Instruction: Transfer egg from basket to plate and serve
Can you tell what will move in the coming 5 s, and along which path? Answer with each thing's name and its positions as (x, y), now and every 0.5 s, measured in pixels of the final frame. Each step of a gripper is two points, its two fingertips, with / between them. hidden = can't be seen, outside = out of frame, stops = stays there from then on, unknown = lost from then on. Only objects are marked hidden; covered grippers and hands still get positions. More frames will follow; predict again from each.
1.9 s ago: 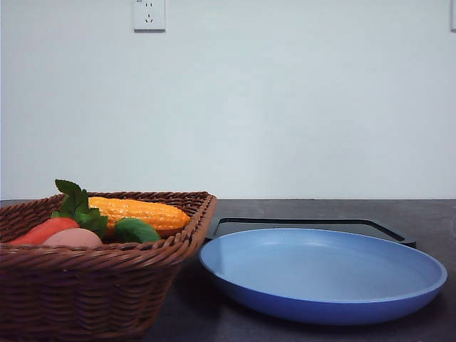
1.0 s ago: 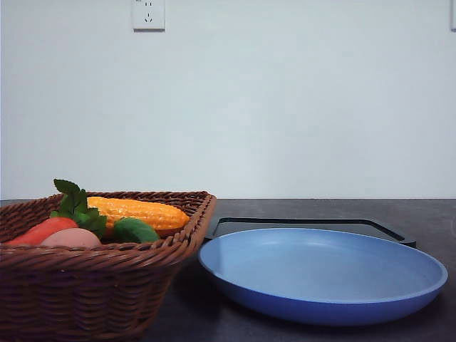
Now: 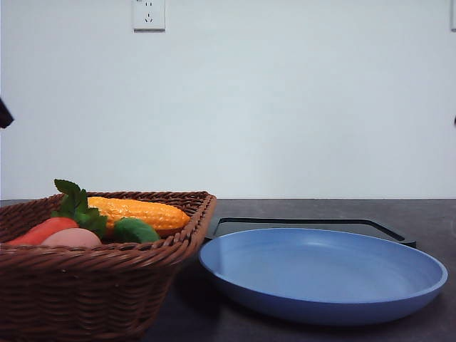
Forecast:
brown egg: (72, 248) (72, 248) (72, 248) (72, 248) (72, 248) (72, 248) (71, 249) (64, 250) (118, 142) (233, 26) (288, 94)
blue plate: (323, 276) (323, 276) (323, 276) (323, 275) (358, 222) (383, 184) (388, 176) (387, 174) (375, 162) (351, 150) (345, 157)
robot's left gripper: (14, 120)/(14, 120) (23, 127)/(45, 106) (23, 127)/(48, 103) (23, 127)/(49, 103) (56, 123)/(85, 82) (61, 194)/(103, 171) (63, 279)/(110, 268) (71, 291)/(94, 288) (123, 181)/(144, 174) (257, 17)/outside (316, 127)/(342, 114)
robot's right gripper: (448, 128)/(448, 128) (431, 202)/(454, 217) (388, 253)/(409, 266) (396, 274)/(396, 274) (436, 207)/(436, 207) outside outside outside outside (430, 136)/(430, 136) (424, 144)/(424, 144)

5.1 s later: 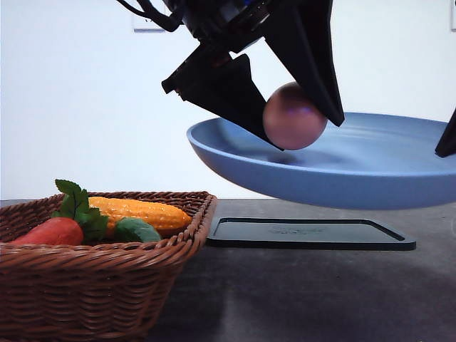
brown egg: (295, 116) (294, 123) (333, 128) (377, 196) (318, 173) (302, 203) (302, 213) (306, 215) stops
blue plate: (345, 160) (345, 158) (367, 162) (337, 212) (309, 180) (301, 211) (306, 221) stops
robot's left gripper: (315, 135)/(341, 122) (307, 139)/(349, 119) (285, 98)/(335, 65) outside outside outside outside outside outside outside outside
robot's right gripper: (428, 147)/(428, 147) (427, 145)/(427, 145) (440, 153)/(440, 153) (417, 201)/(417, 201) (367, 181)/(367, 181) (349, 212)/(349, 212) (352, 221)/(369, 231) (359, 172)/(375, 181) (362, 90)/(362, 90) (386, 30)/(386, 30) (434, 20)/(434, 20)

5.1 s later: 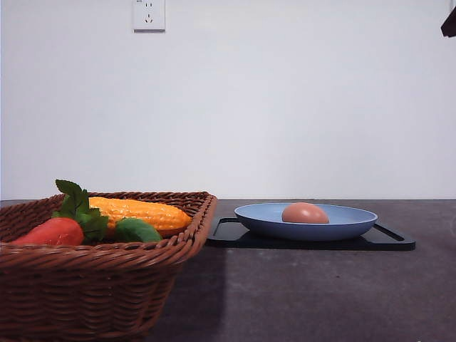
robot's right gripper: (435, 15)/(435, 15) outside outside outside outside outside outside outside outside outside outside

